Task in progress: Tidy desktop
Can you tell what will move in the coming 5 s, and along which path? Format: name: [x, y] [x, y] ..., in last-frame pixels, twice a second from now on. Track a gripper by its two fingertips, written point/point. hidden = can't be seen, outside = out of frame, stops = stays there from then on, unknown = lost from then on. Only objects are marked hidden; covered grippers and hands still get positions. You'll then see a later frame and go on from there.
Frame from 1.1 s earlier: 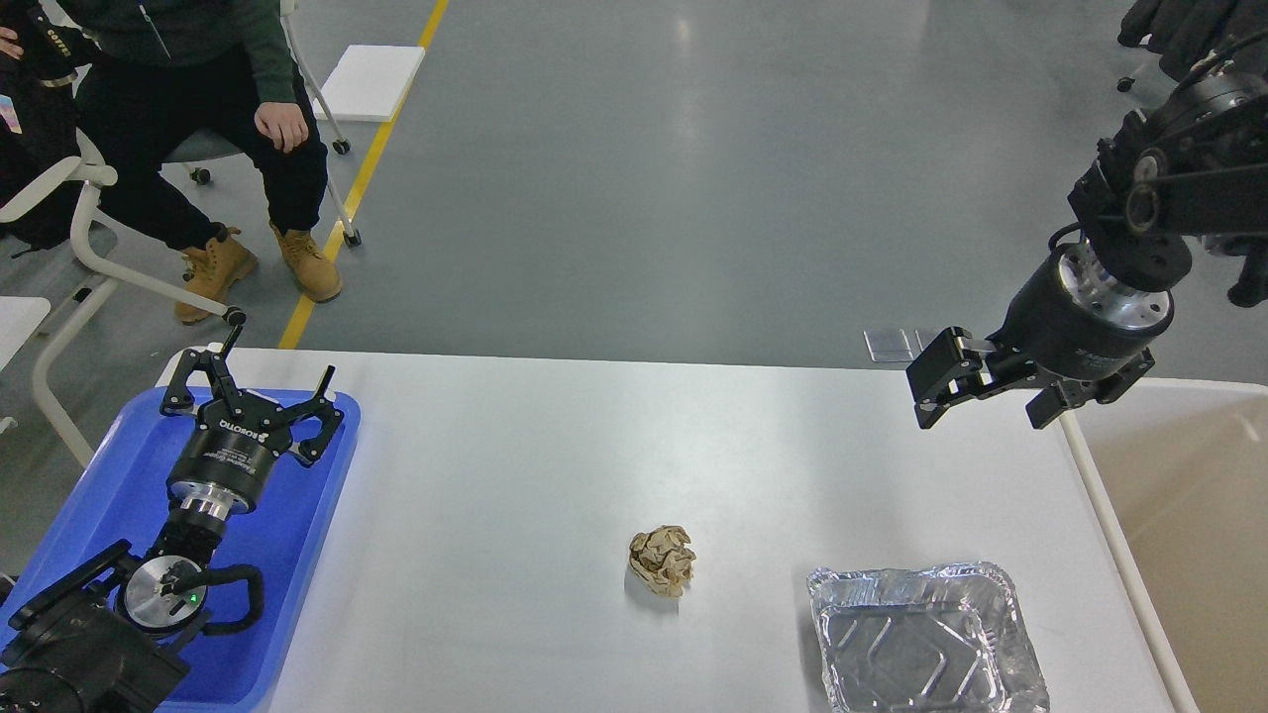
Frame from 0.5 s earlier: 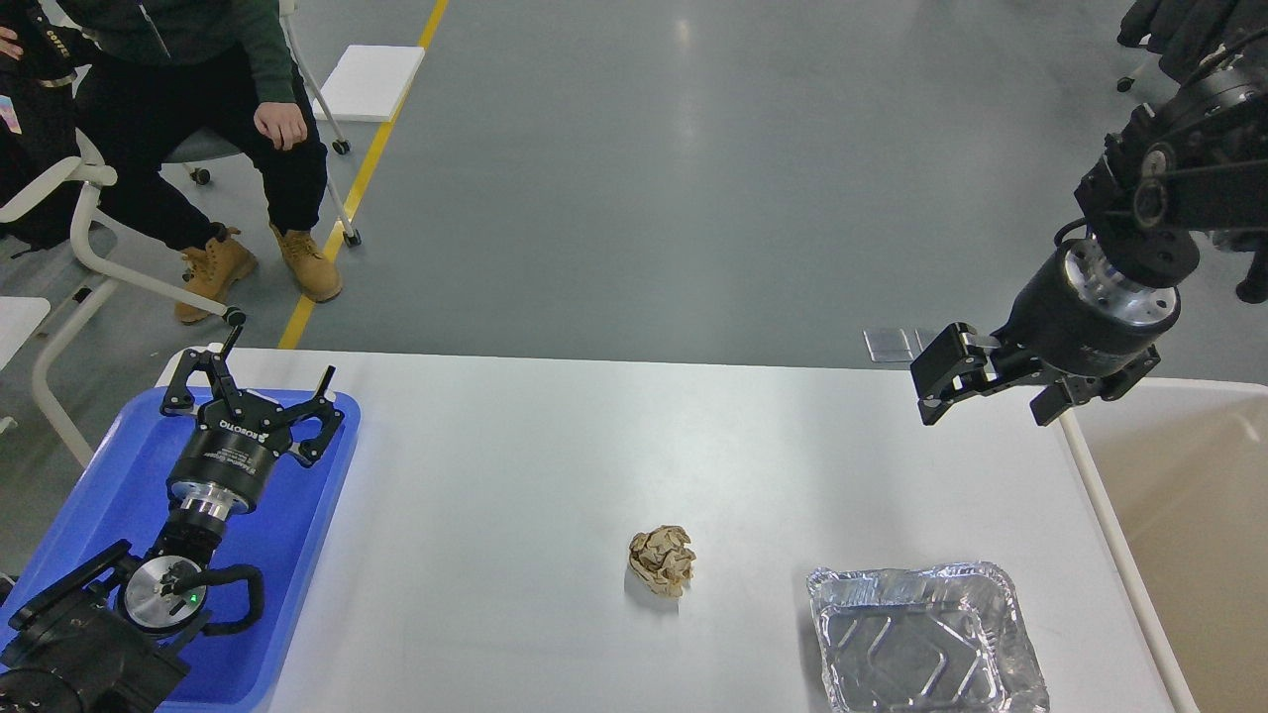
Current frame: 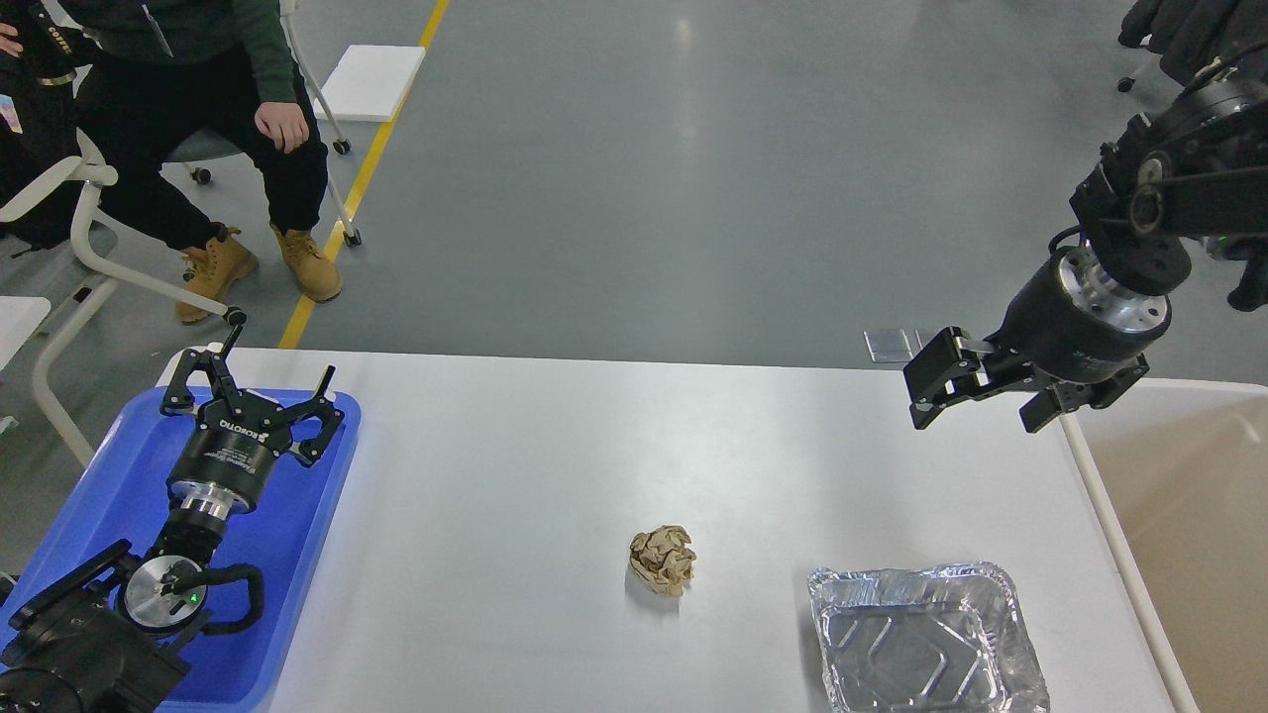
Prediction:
aluminum foil tray: [925, 648] [925, 648] [925, 648] [925, 648] [925, 648] [925, 648] [926, 648] [928, 648] [933, 638] [957, 568] [974, 459]
robot's right gripper: [904, 413]/[1001, 418] [923, 397]/[1020, 410] [945, 429]/[1042, 440] [991, 517]/[1084, 518] [984, 621]/[1068, 620] [990, 644]/[1070, 644] [983, 651]/[1051, 652] [993, 650]/[993, 650] [995, 628]/[995, 628] [1022, 567]/[1022, 567] [1050, 466]/[1050, 466]

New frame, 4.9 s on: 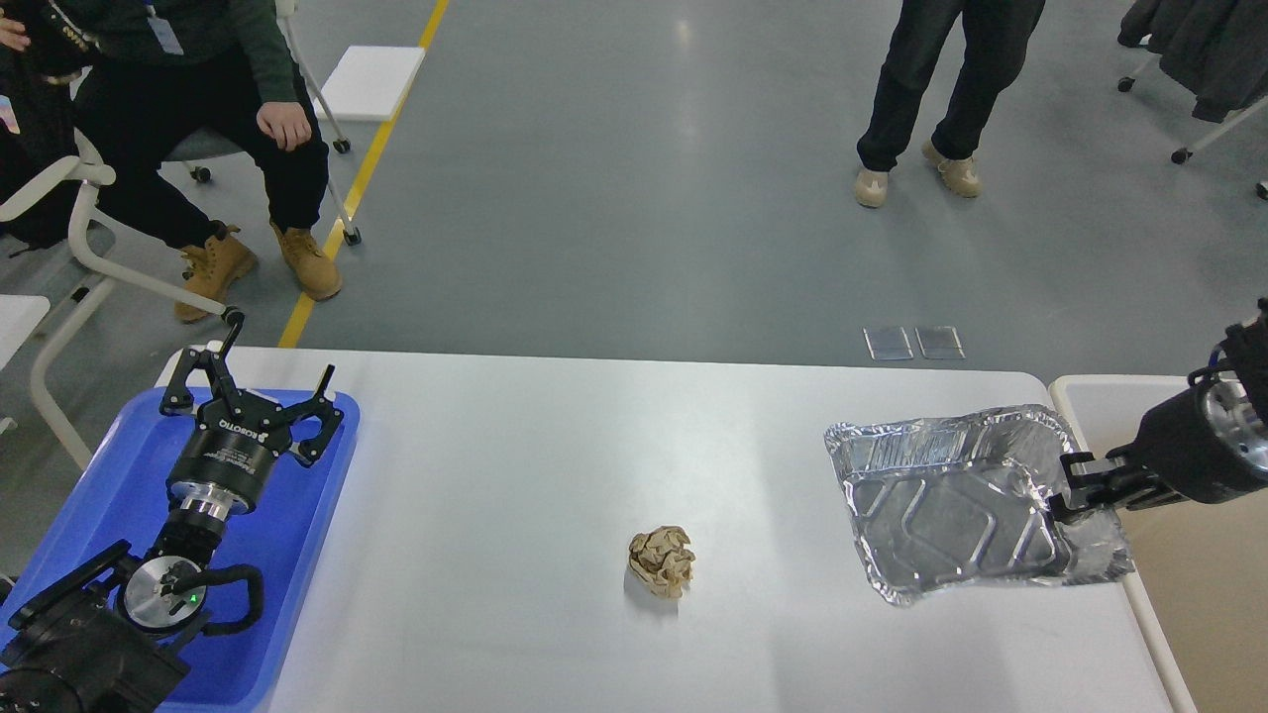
aluminum foil tray: [969, 501] [987, 368] [999, 320] [1079, 301] [1198, 370] [1243, 466] [1240, 507] hidden hidden hidden hidden
robot's right gripper: [1041, 500]/[1041, 500] [1064, 367]/[1064, 367] [1075, 321]/[1075, 321] [1157, 336]/[1157, 336] outside outside outside outside outside outside [1089, 176]/[1180, 205]

